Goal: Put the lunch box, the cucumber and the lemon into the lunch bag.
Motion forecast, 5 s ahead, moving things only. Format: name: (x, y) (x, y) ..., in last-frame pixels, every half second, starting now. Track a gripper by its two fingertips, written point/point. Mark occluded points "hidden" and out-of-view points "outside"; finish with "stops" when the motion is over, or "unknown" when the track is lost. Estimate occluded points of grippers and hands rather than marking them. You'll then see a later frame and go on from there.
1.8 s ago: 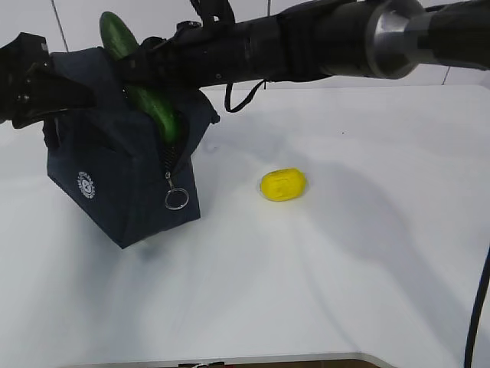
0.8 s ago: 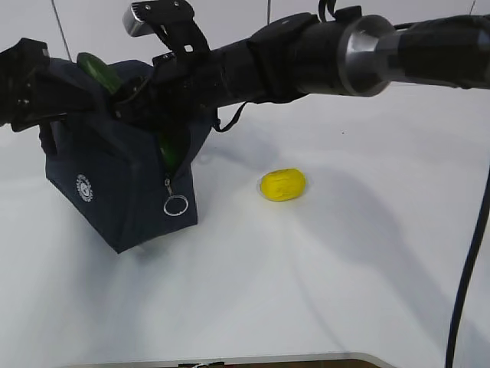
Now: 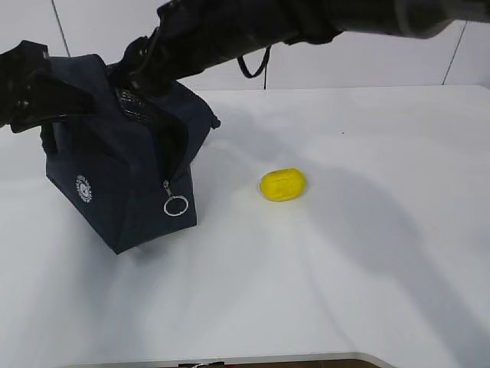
yellow lemon: (283, 185) (283, 185) (283, 185) (283, 185) (283, 185) (283, 185) (283, 185) (283, 185) (283, 186) (285, 187) (286, 166)
robot's right gripper: (120, 80)/(146, 57) (193, 99)/(208, 66) (275, 124)/(290, 93) (290, 120)/(298, 92) (298, 160)/(293, 132) (290, 179)/(280, 151) (288, 192)/(278, 162) (288, 198)/(278, 168) (287, 203)/(278, 174) (286, 198)/(279, 178) (293, 182)/(287, 163)

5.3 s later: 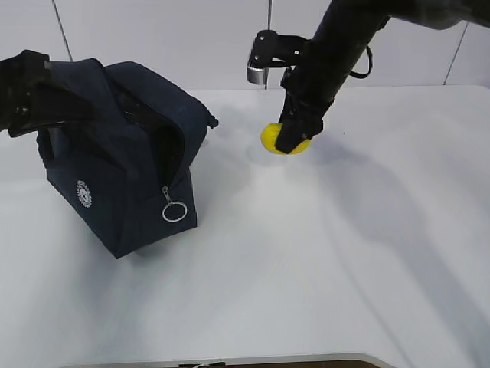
yellow lemon: (286, 138) (250, 74) (170, 6) (150, 44) (140, 93) (144, 106) (148, 123) hidden (153, 125) stops
robot's right gripper: (284, 148)/(285, 130) (239, 84)/(248, 72) (162, 0)/(176, 6) (140, 51)/(157, 47) (135, 96)/(152, 88) (139, 110)/(156, 100) (132, 125)/(149, 107) (144, 84)/(164, 67) (202, 59)/(227, 56) (193, 45)/(219, 44) (189, 69)/(214, 70)

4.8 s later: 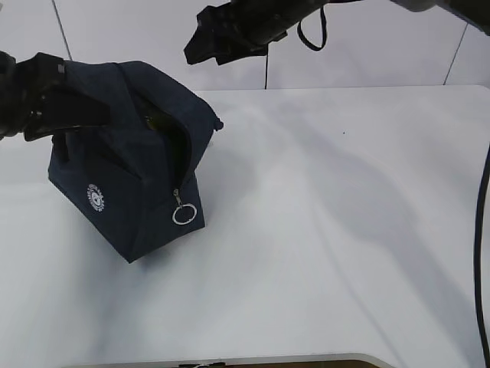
navy lunch bag: (132, 154) (132, 154) (132, 155) (133, 152) (133, 152) (134, 152) (151, 154) (188, 157) (231, 149) (256, 157) (259, 161)
yellow lemon: (154, 127) hidden hidden hidden hidden hidden hidden hidden hidden (260, 129) hidden
robot's left gripper: (113, 117)/(114, 117) (116, 124)/(117, 123) (116, 118)/(116, 117) (117, 110)/(118, 109) (117, 110)/(118, 110) (118, 110)/(118, 110) (119, 111)/(119, 110) (167, 103)/(168, 103) (204, 96)/(204, 95) (224, 115)/(225, 115) (230, 131)/(230, 131)
robot's right gripper: (192, 61)/(217, 61) (188, 76)/(212, 77) (176, 72)/(199, 74) (171, 83)/(193, 82) (176, 82)/(195, 80) (180, 102)/(193, 101) (190, 100)/(192, 99) (230, 99)/(231, 98) (260, 84)/(262, 84) (286, 107)/(288, 106) (283, 116)/(285, 116)

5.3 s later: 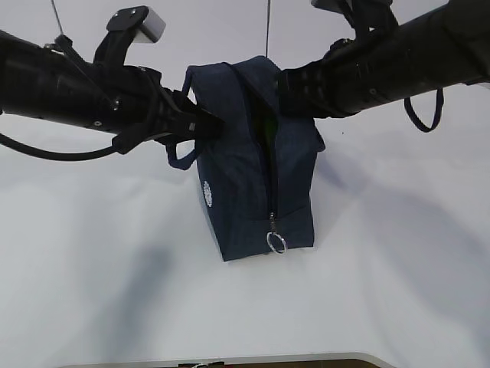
robot's right gripper: (281, 108)/(283, 108) (271, 116)/(286, 113) (268, 104)/(290, 99) (277, 124)/(294, 112) (306, 198)/(319, 180) (313, 278)/(325, 254) (307, 280)/(317, 252) (296, 269)/(306, 243) (281, 269)/(289, 242) (277, 272)/(285, 248) (266, 268)/(274, 244)

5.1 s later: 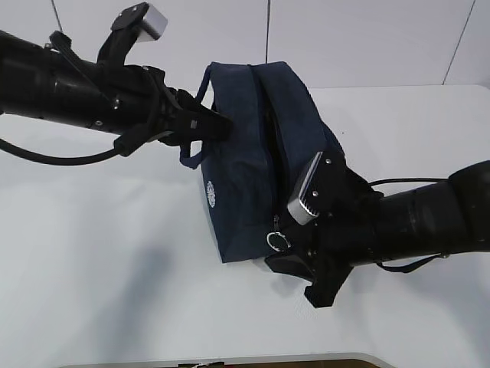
robot's left gripper: (237, 132)/(238, 132) (238, 132)/(238, 132) (238, 132)/(238, 132) (238, 132)/(238, 132) (237, 131)/(238, 132) (237, 130)/(237, 131) (236, 131)/(237, 131) (236, 131)/(237, 131) (235, 129)/(236, 130) (236, 129)/(237, 129) (232, 104)/(247, 109)
robot's right gripper: (265, 267)/(274, 243) (263, 265)/(271, 242) (262, 258)/(269, 240) (266, 249)/(266, 249) (275, 240)/(276, 240) (286, 257)/(286, 257) (289, 269)/(289, 269) (287, 255)/(287, 254) (294, 226)/(294, 226) (300, 218)/(300, 218) (301, 221)/(302, 220)

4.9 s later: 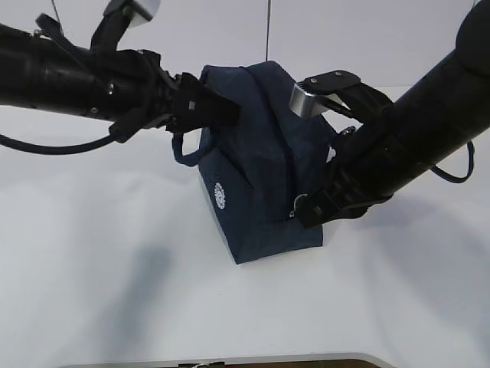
robot's left gripper: (232, 112)/(248, 115) (232, 128)/(249, 136) (253, 156)/(277, 171) (249, 174)/(273, 188) (240, 195)/(264, 209) (239, 186)/(264, 197) (251, 196)/(272, 205) (262, 203)/(263, 203) stops
robot's right gripper: (301, 221)/(302, 220) (302, 221)/(302, 221) (302, 223)/(302, 223) (304, 227)/(304, 227) (304, 230)/(305, 230) (299, 235)/(299, 235) (299, 239)/(299, 238) (310, 234)/(310, 233) (310, 205)/(310, 204) (302, 163)/(302, 163) (294, 128)/(294, 128)

